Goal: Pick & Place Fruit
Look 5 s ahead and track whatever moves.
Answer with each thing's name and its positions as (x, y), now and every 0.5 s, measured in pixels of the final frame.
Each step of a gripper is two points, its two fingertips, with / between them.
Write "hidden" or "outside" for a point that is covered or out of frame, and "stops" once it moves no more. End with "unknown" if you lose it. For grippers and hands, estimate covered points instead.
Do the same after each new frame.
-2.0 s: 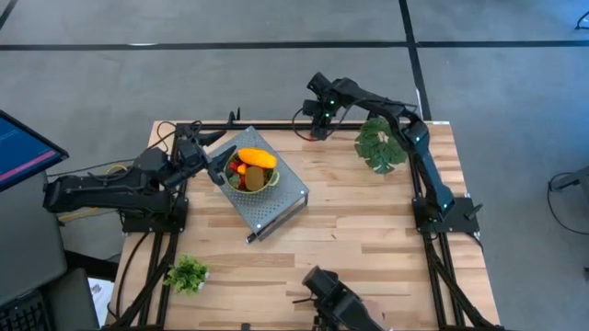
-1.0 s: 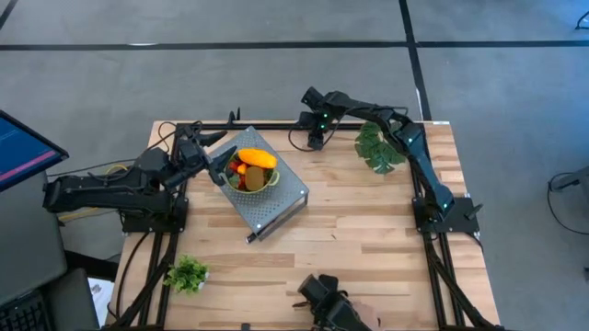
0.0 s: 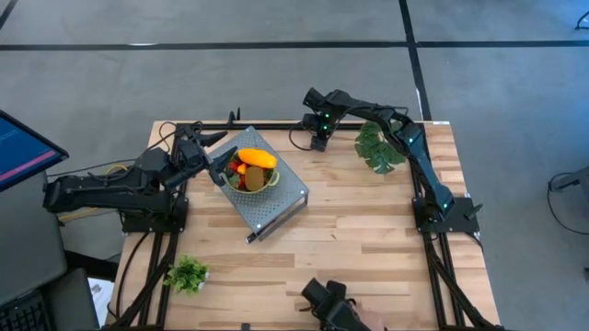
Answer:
robot's left gripper: (228, 132)/(237, 146) (228, 132)/(237, 146) (228, 132)/(237, 146) (228, 133)/(237, 146) (229, 134)/(238, 148) (229, 134)/(237, 147) (228, 133)/(237, 147) (222, 128)/(233, 140) (211, 123)/(227, 135) (193, 121)/(211, 129) (176, 116)/(194, 121)
robot's right gripper: (317, 148)/(319, 141) (318, 148)/(320, 143) (321, 150)/(322, 146) (323, 167)/(324, 164) (330, 201)/(331, 199) (334, 207)/(334, 203) (351, 232)/(352, 227) (355, 235)/(356, 228) (348, 233)/(351, 221) (341, 227)/(343, 216) (316, 219)/(316, 216)

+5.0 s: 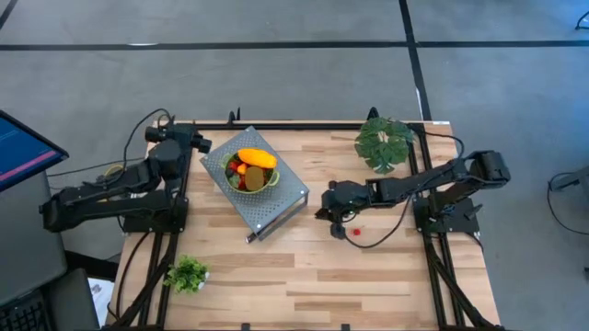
grey perforated metal stand: (255, 182) (255, 182) (256, 178) (263, 171) (270, 163) (274, 159) (275, 159) (275, 158) (276, 158) (282, 159) (286, 160)
green colander of fruit: (250, 172) (250, 172) (251, 168) (261, 161) (270, 154) (275, 151) (276, 150) (276, 150) (277, 150) (283, 152) (289, 153)
robot's left gripper: (176, 116)/(194, 121) (170, 116)/(186, 118) (170, 116)/(186, 118) (170, 116)/(186, 118) (170, 116)/(186, 118) (171, 116)/(186, 118) (174, 116)/(189, 119) (198, 125)/(211, 130) (211, 134)/(223, 139) (225, 142)/(235, 147) (226, 139)/(236, 145)
robot's right gripper: (316, 219)/(316, 216) (299, 208)/(299, 208) (302, 193)/(302, 193) (308, 179)/(308, 179) (317, 163)/(317, 163) (327, 148)/(327, 148) (332, 137)/(332, 137) (340, 133)/(340, 133) (354, 141)/(354, 141) stops

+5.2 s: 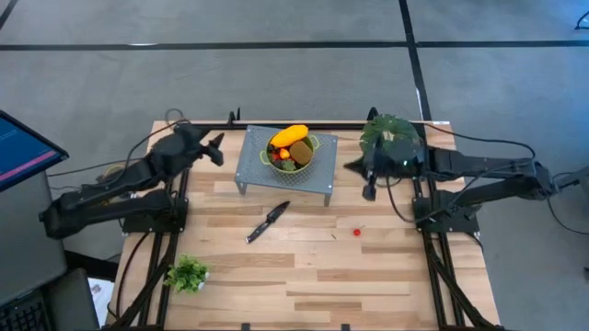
small red fruit: (357, 233) (357, 233) hidden hidden hidden hidden hidden hidden (320, 218) (294, 176) (287, 154)
robot's left gripper: (214, 128)/(225, 134) (221, 136)/(229, 144) (226, 140)/(233, 149) (230, 143)/(236, 153) stops
robot's right gripper: (345, 164)/(345, 164) (353, 225)/(353, 225) (362, 245)/(364, 236) (356, 241)/(359, 227) (354, 236)/(357, 224) (354, 234)/(357, 227) (355, 234)/(357, 228) (353, 237)/(355, 230) (320, 232)/(320, 225) (290, 174)/(290, 166) (284, 155)/(285, 149)

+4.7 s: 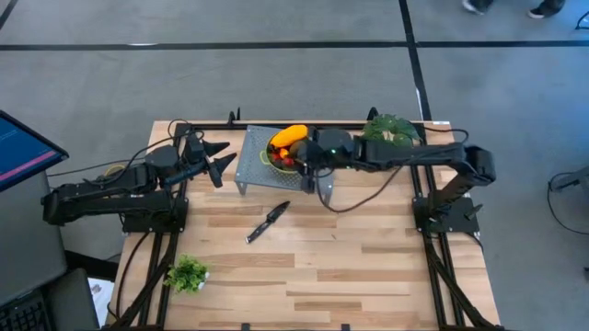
robot's right gripper: (284, 166)/(286, 159) (284, 154)/(286, 147) (286, 148)/(289, 138) (302, 180)/(303, 167) (337, 226)/(338, 217) (336, 239)/(340, 229) (333, 241)/(336, 233) (333, 241)/(334, 239) (336, 243)/(336, 243) (326, 227)/(326, 227) (309, 189)/(309, 189)

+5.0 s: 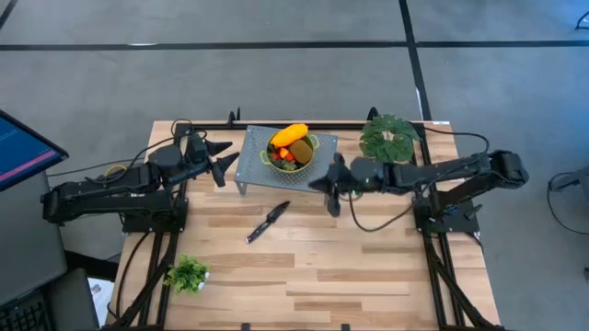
robot's left gripper: (233, 143)/(239, 152) (233, 143)/(239, 152) (233, 143)/(239, 152) (233, 143)/(239, 152) (233, 143)/(239, 152) (237, 148)/(242, 159) (247, 163)/(251, 174) (257, 193)/(260, 205) (263, 212)/(267, 224) (261, 221)/(266, 231) (267, 225)/(273, 235)
robot's right gripper: (309, 189)/(309, 189) (294, 156)/(294, 156) (286, 148)/(286, 148) (285, 151)/(287, 143) (314, 175)/(315, 163) (345, 193)/(345, 191) (364, 184)/(364, 184) (383, 171)/(383, 171) (390, 165)/(390, 165) stops

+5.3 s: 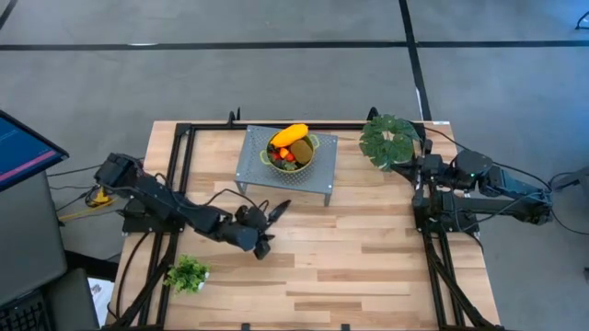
black knife: (270, 221) (270, 220) (270, 220) (269, 221) (269, 221) (270, 221) (276, 228) (266, 216) (252, 190) (246, 166) (250, 152)
robot's left gripper: (269, 225)/(275, 235) (265, 223)/(271, 233) (268, 223)/(274, 232) (263, 221)/(270, 231) (264, 222)/(269, 230) (265, 225)/(268, 229) (271, 236)/(273, 240) (265, 223)/(267, 228) (244, 194)/(246, 197) (239, 172)/(243, 174) (248, 159)/(252, 160)

